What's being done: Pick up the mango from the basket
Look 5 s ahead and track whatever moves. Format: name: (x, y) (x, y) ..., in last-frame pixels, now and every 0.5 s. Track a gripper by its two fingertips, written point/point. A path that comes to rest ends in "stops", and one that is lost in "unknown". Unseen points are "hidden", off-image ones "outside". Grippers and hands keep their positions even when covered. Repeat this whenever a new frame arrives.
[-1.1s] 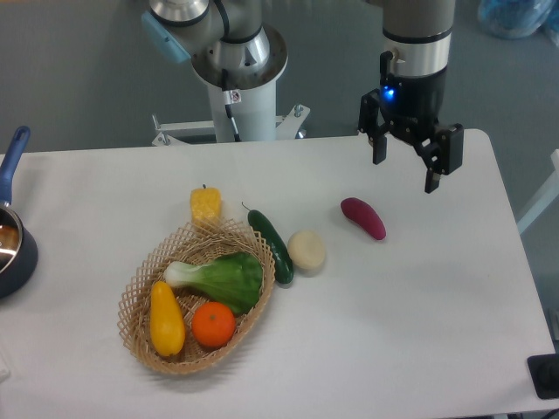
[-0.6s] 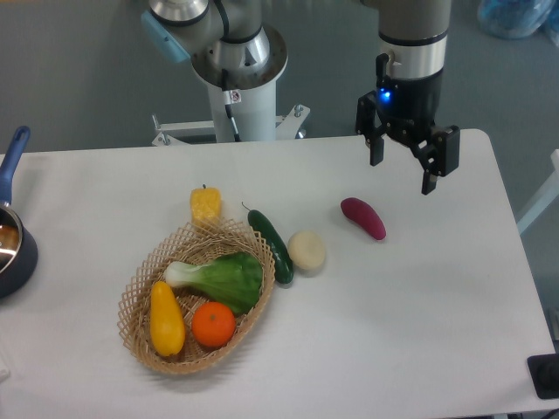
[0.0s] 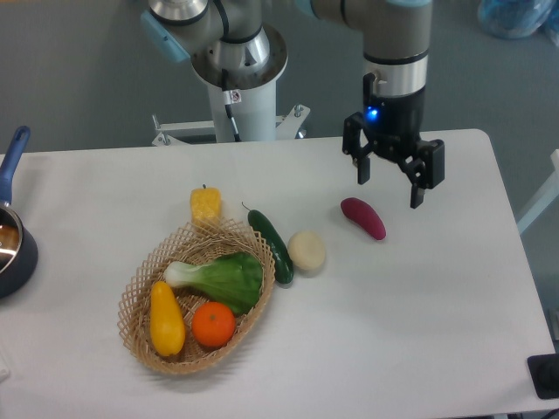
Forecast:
gripper: (422, 198)/(373, 177) (396, 222)/(341, 208) (346, 265)/(293, 253) (260, 278)/(206, 276) (204, 318)/(149, 316) (205, 323)/(152, 322) (212, 330)/(161, 329) (213, 335)/(163, 334) (211, 336)/(164, 335) (205, 337)/(172, 336) (198, 337)/(173, 336)

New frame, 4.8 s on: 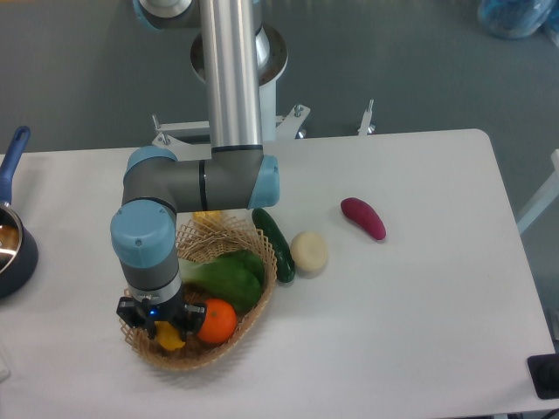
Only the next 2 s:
yellow mango: (167, 318) (162, 313) (187, 305) (278, 293) (329, 287)
gripper: (201, 337)/(173, 336) (194, 333)/(169, 332) (223, 320)/(197, 317) (329, 305)/(301, 301) (377, 293)/(350, 289)

